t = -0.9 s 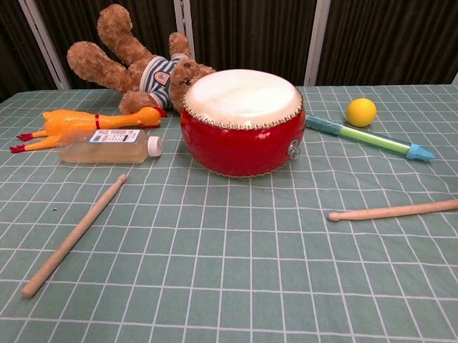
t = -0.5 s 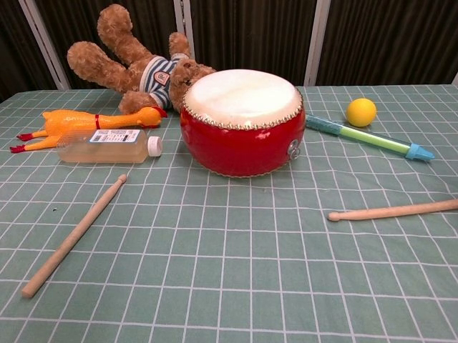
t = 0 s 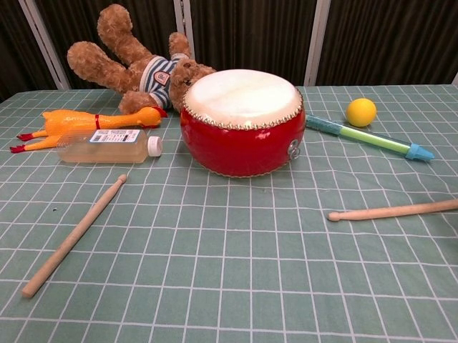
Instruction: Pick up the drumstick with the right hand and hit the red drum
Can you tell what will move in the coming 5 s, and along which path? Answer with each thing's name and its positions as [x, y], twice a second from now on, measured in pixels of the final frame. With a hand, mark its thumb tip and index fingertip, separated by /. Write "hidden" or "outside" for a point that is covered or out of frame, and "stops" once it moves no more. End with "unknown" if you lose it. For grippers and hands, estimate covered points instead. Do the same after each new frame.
wooden drumstick: [406, 210] [406, 210] [406, 210] [406, 210] [398, 206] [409, 165] [421, 82] [382, 50] [342, 41] [298, 93] [307, 14]
five-fingered robot hand: outside [454, 196]/[446, 178] [441, 208]/[433, 192] [437, 211]/[429, 199] [432, 210]/[427, 199] [448, 169]/[446, 158] outside [409, 62]/[416, 44] [376, 62]/[383, 44] [335, 94]/[328, 79] [341, 40]/[349, 21]

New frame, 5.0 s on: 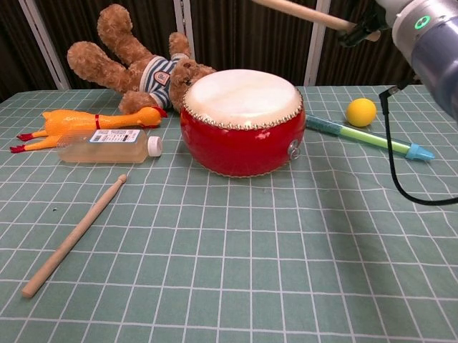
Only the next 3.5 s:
wooden drumstick: [307, 14] [338, 4] [327, 91] [337, 56] [414, 125] [423, 207] [434, 219] [416, 206]
five-fingered robot hand: [341, 40]/[349, 21] [366, 34]/[373, 14] [359, 90]/[354, 76] [372, 59]/[371, 41] [457, 134]/[453, 118] outside outside outside

